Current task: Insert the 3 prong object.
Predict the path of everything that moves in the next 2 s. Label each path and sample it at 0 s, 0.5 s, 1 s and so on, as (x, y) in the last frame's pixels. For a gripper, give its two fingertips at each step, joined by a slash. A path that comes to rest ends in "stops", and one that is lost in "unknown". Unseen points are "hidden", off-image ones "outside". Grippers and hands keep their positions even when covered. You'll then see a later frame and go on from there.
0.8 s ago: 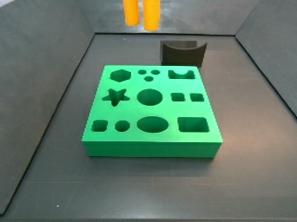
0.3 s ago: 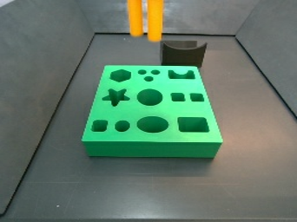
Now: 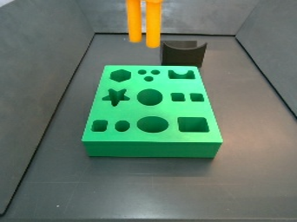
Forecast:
orange three-prong peg: (145, 10) (148, 19) (150, 32) (150, 44) (149, 53)
robot gripper: outside (123, 11)/(173, 10) (130, 26)/(170, 30) (132, 38)/(166, 45) (132, 47)/(163, 55)

